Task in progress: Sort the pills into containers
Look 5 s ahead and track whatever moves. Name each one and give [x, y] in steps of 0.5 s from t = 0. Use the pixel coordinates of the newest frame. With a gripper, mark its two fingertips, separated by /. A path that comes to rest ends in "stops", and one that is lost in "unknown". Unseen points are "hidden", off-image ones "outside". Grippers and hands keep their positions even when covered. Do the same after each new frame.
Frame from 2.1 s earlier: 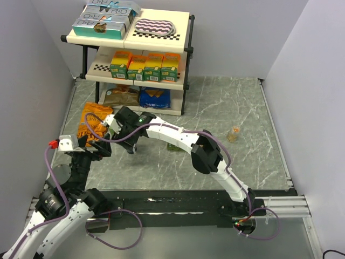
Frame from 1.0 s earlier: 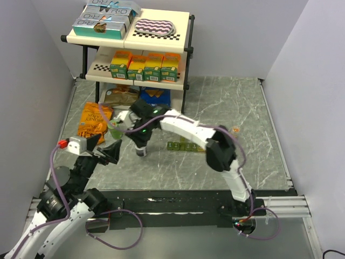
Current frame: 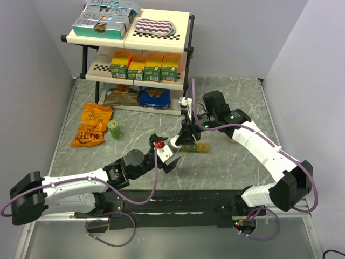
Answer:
white pill bottle: [172, 146] [172, 146] [170, 152] [168, 161] [167, 159] [165, 156] [166, 160] [167, 166] stops
white bottle cap: [177, 141] [176, 141] [176, 147] [175, 156] [173, 154] [170, 150] [171, 155] [173, 161] stops
robot's left gripper: [168, 138]/[180, 156] [168, 139]/[178, 151] [171, 148]/[177, 159] [170, 161]/[174, 172] [166, 156]/[171, 167] [166, 152]/[171, 162] [170, 165]/[172, 176] stops
robot's right gripper: [176, 143]/[178, 137] [174, 142]/[176, 137] [177, 150]/[176, 143] [178, 166]/[172, 150] [172, 160]/[174, 146] [169, 154]/[171, 149] [174, 168]/[170, 159] [175, 169]/[169, 152] [173, 170]/[169, 153] [171, 165]/[169, 156] [170, 167]/[168, 158]

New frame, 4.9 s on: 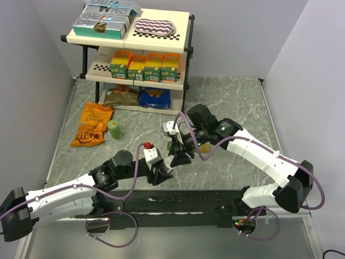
robot's right gripper: [170, 166]/[168, 157] [169, 167]/[167, 159] [170, 167]/[168, 159] [170, 166]/[168, 158] [171, 166]/[169, 158] [175, 172]/[169, 161] [175, 168]/[171, 153] [170, 163]/[169, 157] [175, 171]/[170, 163] [176, 169]/[170, 160] [174, 167]/[168, 149]

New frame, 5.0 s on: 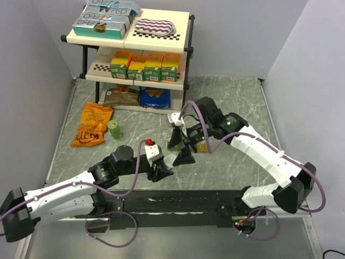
robot's left gripper: [170, 162]/[173, 172] [169, 158]/[173, 168] [169, 161]/[173, 171] [171, 164]/[173, 174] [172, 165]/[173, 176] [173, 170]/[174, 181] [170, 165]/[172, 176] [169, 160]/[172, 171] [168, 161]/[171, 171] [170, 164]/[172, 175] [170, 164]/[172, 175]
robot's right gripper: [173, 164]/[168, 148] [169, 162]/[169, 152] [172, 164]/[168, 156] [174, 167]/[167, 159] [175, 168]/[168, 160] [180, 176]/[167, 164] [177, 174]/[166, 155] [171, 168]/[168, 153] [169, 164]/[166, 155] [173, 167]/[166, 160] [175, 166]/[167, 158]

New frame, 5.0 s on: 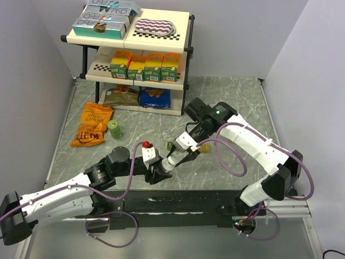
white bottle cap: [174, 159] hidden hidden hidden [218, 157] stops
robot's left gripper: [170, 164]/[172, 175] [168, 164]/[171, 175] [167, 162]/[170, 173] [166, 163]/[167, 174] [166, 156]/[167, 166] [171, 150]/[172, 159] [172, 145]/[174, 154] [171, 150]/[174, 159] [168, 150]/[171, 159] [169, 147]/[173, 156] [173, 146]/[176, 155]
robot's right gripper: [175, 166]/[167, 158] [188, 151]/[188, 143] [216, 161]/[220, 155] [216, 161]/[222, 153] [210, 143]/[219, 129] [217, 135]/[230, 125] stops

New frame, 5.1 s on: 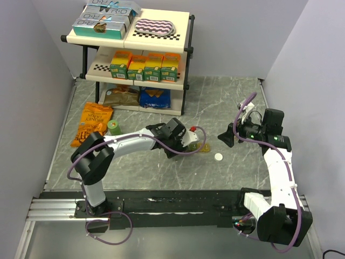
robot's left gripper: [173, 146]/[176, 155] [169, 147]/[172, 156] [168, 145]/[171, 154] [169, 142]/[171, 151] [166, 144]/[168, 153] [168, 141]/[169, 151] [165, 141]/[166, 150] [164, 136]/[164, 146] [166, 136]/[166, 146] [170, 138]/[170, 147] [171, 138]/[170, 148]

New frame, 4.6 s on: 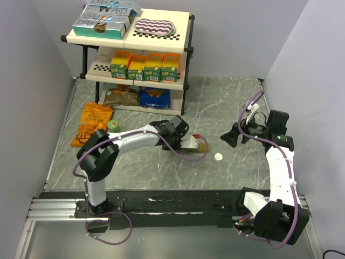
robot's left gripper: [171, 137]/[170, 146] [171, 138]/[170, 148] [171, 142]/[172, 151] [168, 147]/[170, 156] [167, 143]/[170, 152] stops

